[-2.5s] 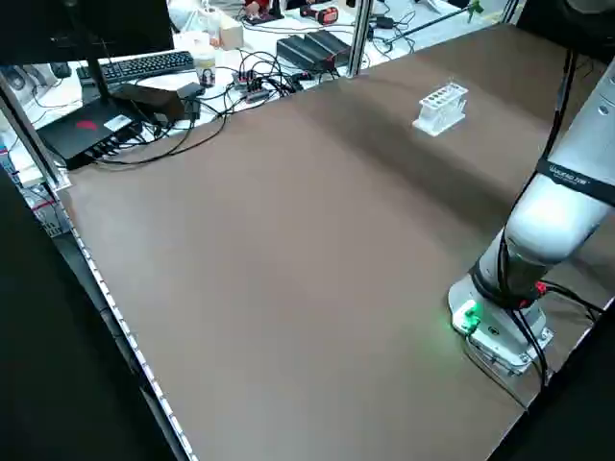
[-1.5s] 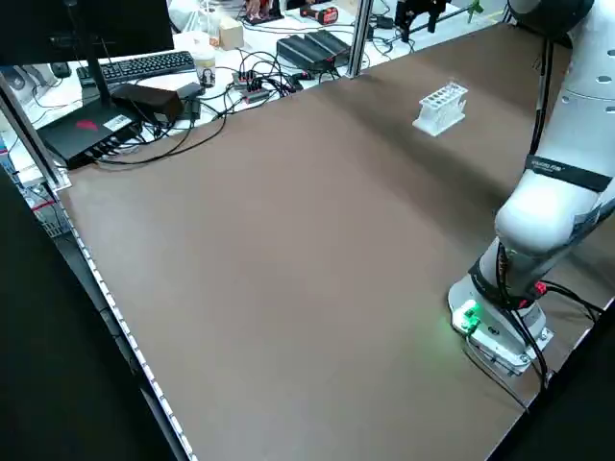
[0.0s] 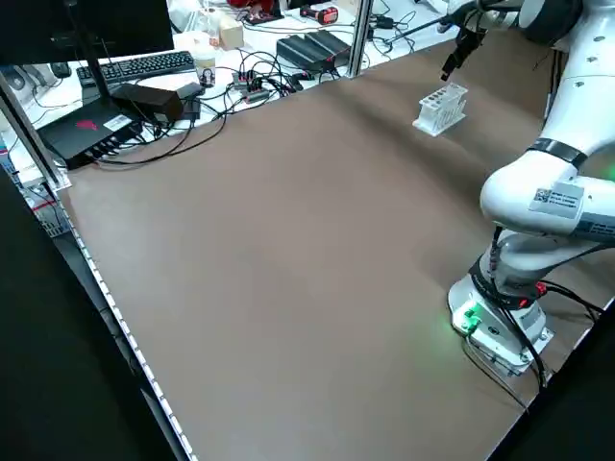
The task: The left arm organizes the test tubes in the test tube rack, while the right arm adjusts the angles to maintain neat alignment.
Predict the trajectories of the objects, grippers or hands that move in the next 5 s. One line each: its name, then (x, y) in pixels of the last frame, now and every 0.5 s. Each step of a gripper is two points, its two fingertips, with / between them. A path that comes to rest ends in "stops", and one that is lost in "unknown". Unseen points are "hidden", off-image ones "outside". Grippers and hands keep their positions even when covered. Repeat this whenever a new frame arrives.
left gripper: (443, 81)/(445, 74) (447, 90)/(449, 83) (451, 94)/(453, 87) (453, 97)/(455, 89) (453, 95)/(455, 88) (453, 94)/(454, 86) stops

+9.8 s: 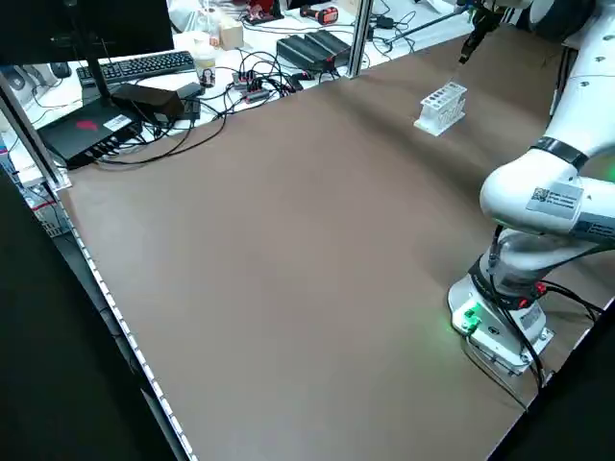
clear test tube: (455, 75) (453, 71) (450, 66) (449, 66) (448, 70) (448, 73) (447, 76) (446, 79) (445, 85) (443, 92) (443, 92)
left gripper: (461, 63)/(462, 61) (459, 59)/(459, 56) (456, 55)/(456, 52) (455, 55)/(455, 52) (455, 58)/(455, 55) (455, 61)/(455, 58) (455, 64)/(454, 61) (454, 67)/(453, 64) (452, 70)/(452, 67) (451, 73)/(451, 67) (446, 68)/(445, 63)

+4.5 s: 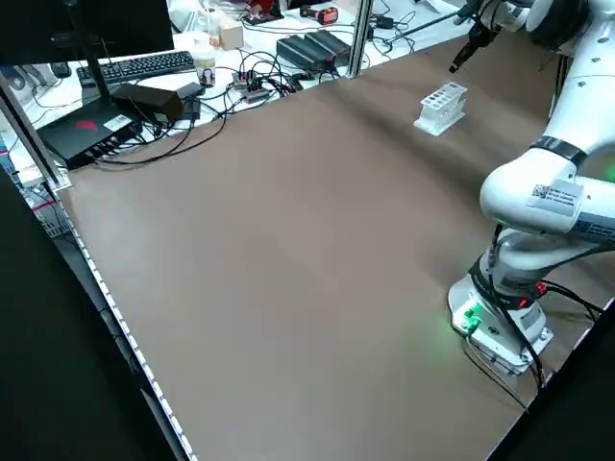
left gripper: (452, 73)/(452, 67) (446, 69)/(446, 63) (438, 55)/(443, 49) (424, 32)/(442, 25) (398, 25)/(422, 18) (372, 19)/(401, 10) (356, 15)/(388, 6) (348, 16)/(381, 5) (343, 17)/(375, 6) stops

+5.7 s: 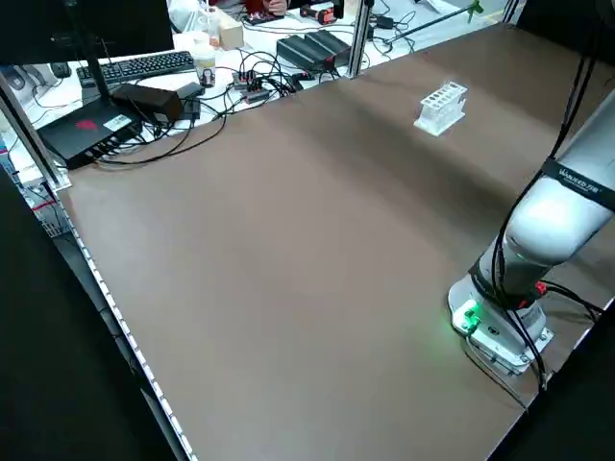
right gripper: outside outside outside outside outside outside outside (472, 44)/(486, 45) (463, 58)/(472, 59) (453, 72)/(459, 73) (450, 76)/(453, 77)

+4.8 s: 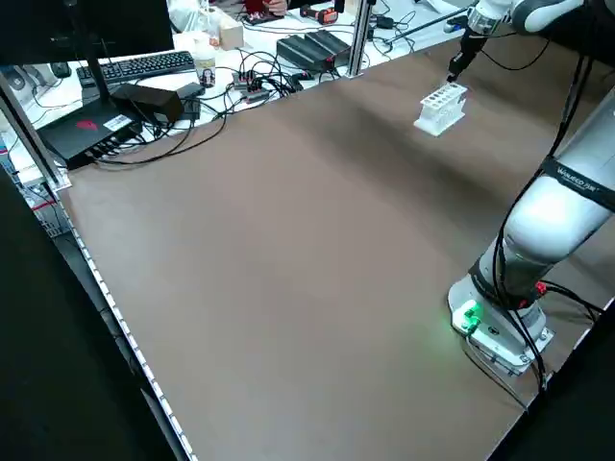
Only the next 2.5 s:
right gripper: (448, 81)/(452, 82) (452, 68)/(456, 69) (456, 57)/(459, 59) outside outside outside

